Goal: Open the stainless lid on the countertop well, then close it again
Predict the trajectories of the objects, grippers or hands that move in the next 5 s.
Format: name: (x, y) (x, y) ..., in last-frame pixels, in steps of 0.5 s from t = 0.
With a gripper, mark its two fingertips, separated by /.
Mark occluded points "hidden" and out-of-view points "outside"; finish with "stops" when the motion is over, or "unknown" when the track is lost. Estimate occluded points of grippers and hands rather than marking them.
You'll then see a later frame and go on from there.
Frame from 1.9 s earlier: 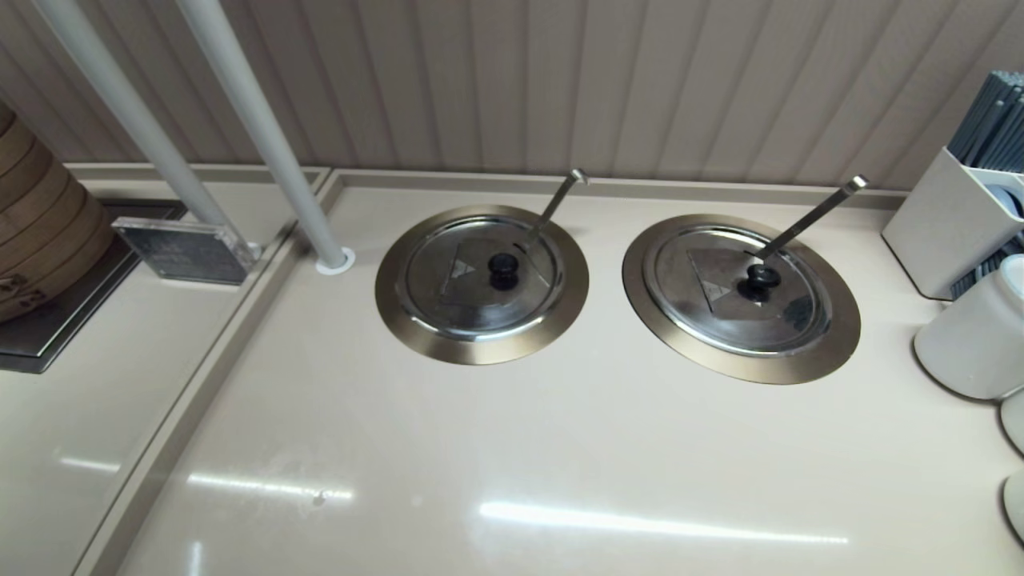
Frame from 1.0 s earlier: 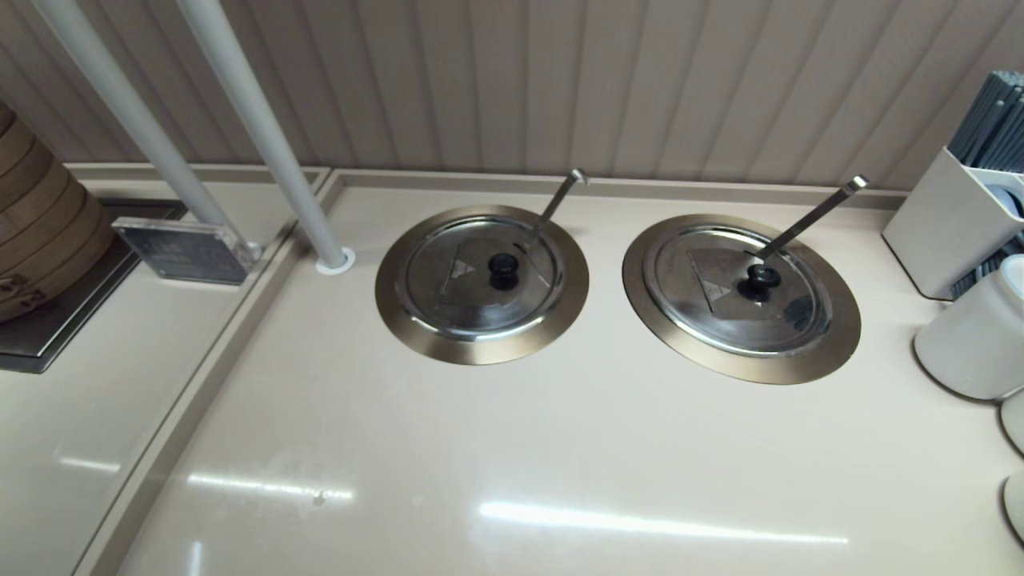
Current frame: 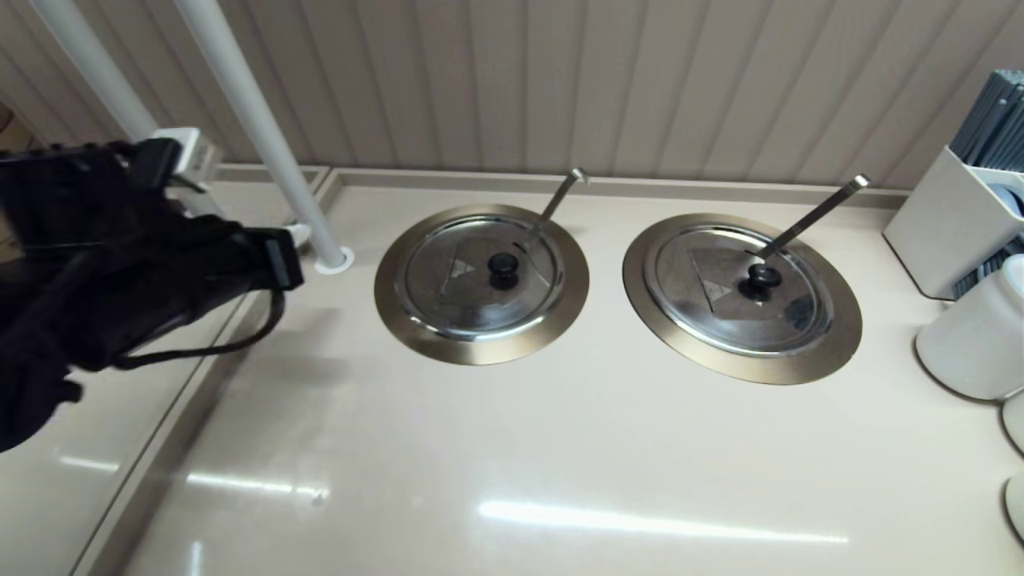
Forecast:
robot's left gripper: (303, 225)/(306, 225) (431, 197)/(433, 198) (454, 224)/(495, 227) (470, 240)/(530, 246) (475, 256)/(541, 265) (470, 250)/(539, 262) (471, 257)/(540, 269) (460, 250)/(529, 261) (459, 254)/(527, 264) (455, 256)/(522, 266) (446, 252)/(513, 262)

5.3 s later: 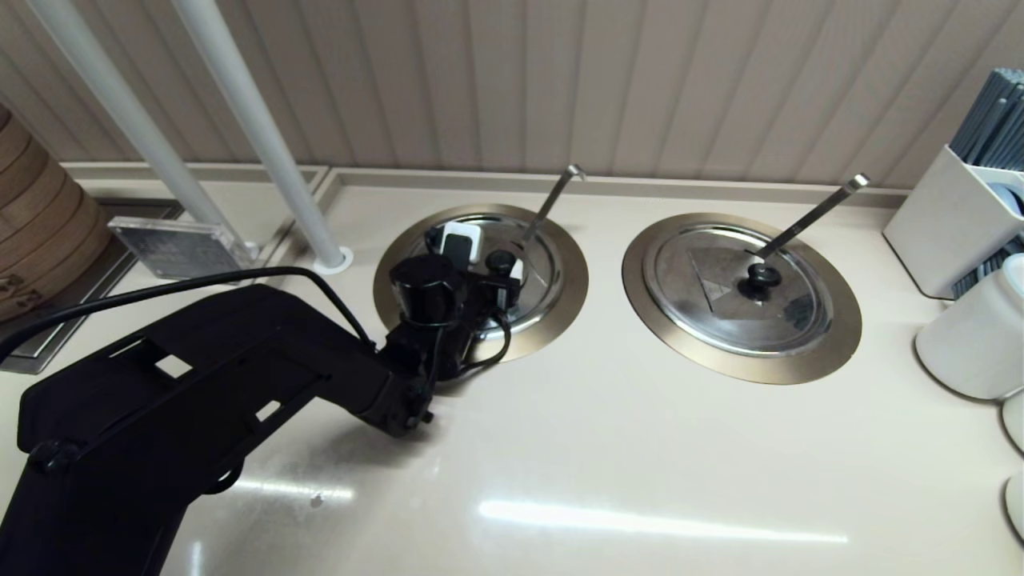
hinged stainless lid with black knob: (486, 269) (485, 268) (481, 263) (473, 259) (464, 256) (455, 253) (441, 252) (427, 251) (416, 254) stops
robot's left gripper: (445, 247)/(513, 257) (443, 243)/(512, 252) (435, 231)/(506, 239) (422, 218)/(493, 225) (399, 205)/(471, 211) (385, 197)/(457, 201) (364, 188)/(437, 192) (328, 168)/(403, 172) (296, 132)/(377, 133) (382, 172)/(457, 172) (460, 191)/(526, 201)

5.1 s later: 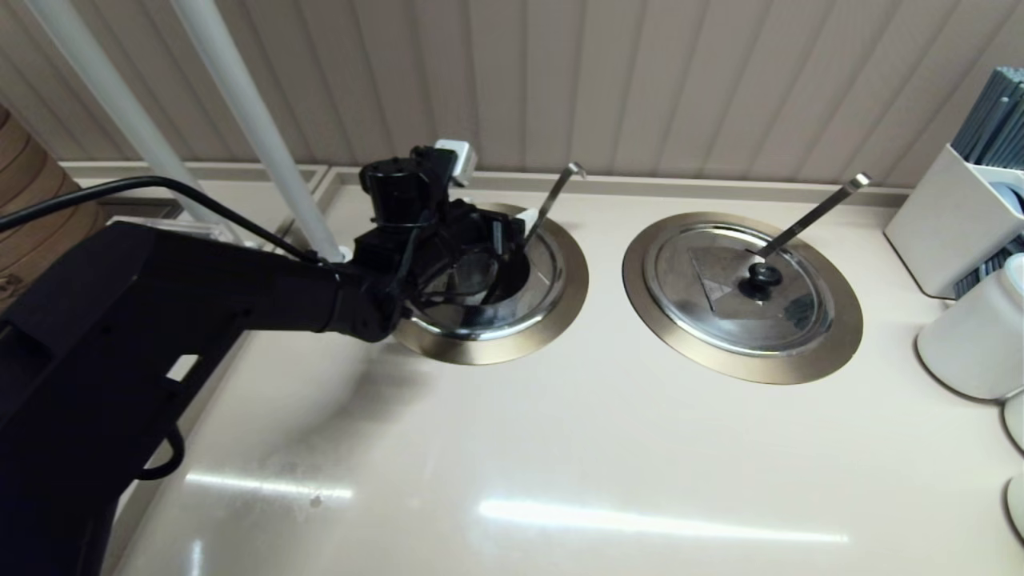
steel ladle with hooked handle: (526, 237) (526, 237) (526, 237) (526, 237) (526, 237) (525, 229) (509, 222) (486, 202) (466, 182) (481, 180) (470, 188)
robot's left gripper: (470, 193)/(536, 204) (502, 213)/(564, 227) (507, 212)/(568, 225) (513, 220)/(572, 235) (527, 225)/(557, 232) (537, 219)/(540, 220) (521, 211)/(525, 212) (471, 175)/(475, 175) (474, 159)/(478, 160) (491, 160)/(494, 160) (479, 187)/(483, 188)

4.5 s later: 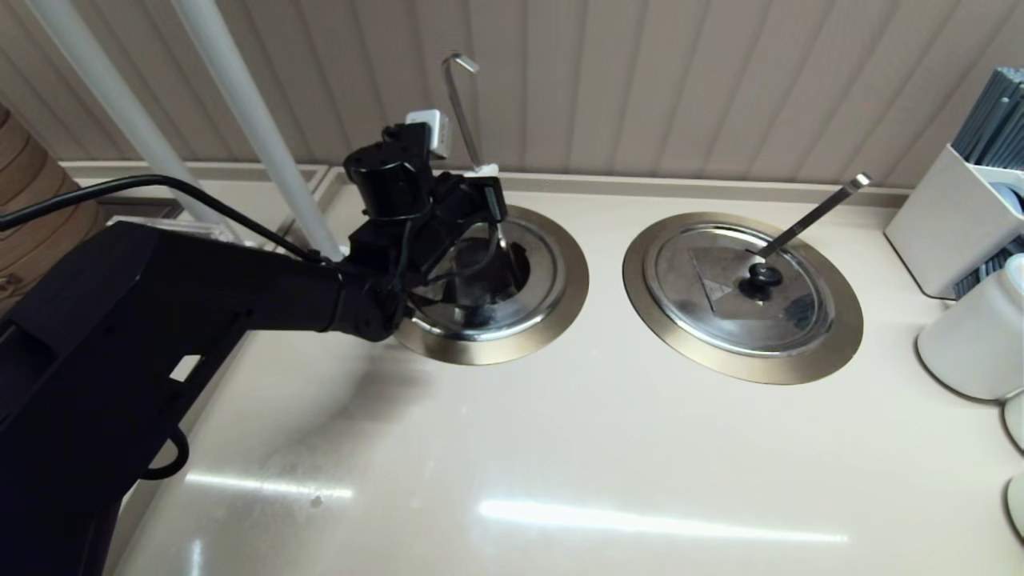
steel ladle with hooked handle: (482, 179) (471, 188) (473, 194) (475, 204) (472, 202) (480, 199) (483, 209) (473, 211) (478, 210) (484, 210) (498, 215)
robot's left gripper: (490, 159)/(494, 159) (481, 189)/(485, 189) (481, 170)/(484, 170) (488, 195)/(492, 195) (473, 179)/(476, 180) (491, 185)/(495, 185) (500, 204)/(504, 204) (476, 185)/(479, 185) (490, 189)/(493, 189) (492, 194)/(495, 194) (510, 204)/(514, 204)

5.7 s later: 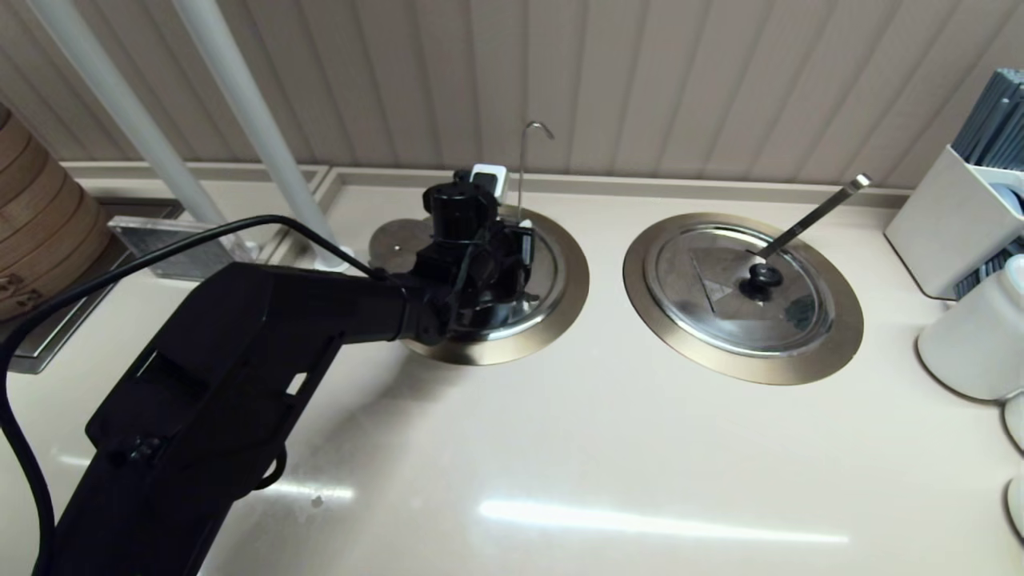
robot's left gripper: (503, 213)/(531, 216) (489, 206)/(541, 211) (482, 219)/(543, 225) (473, 220)/(539, 224) (435, 225)/(508, 227) (379, 207)/(455, 184) (364, 217)/(436, 189) (350, 237)/(419, 206) (356, 246)/(425, 215) stops

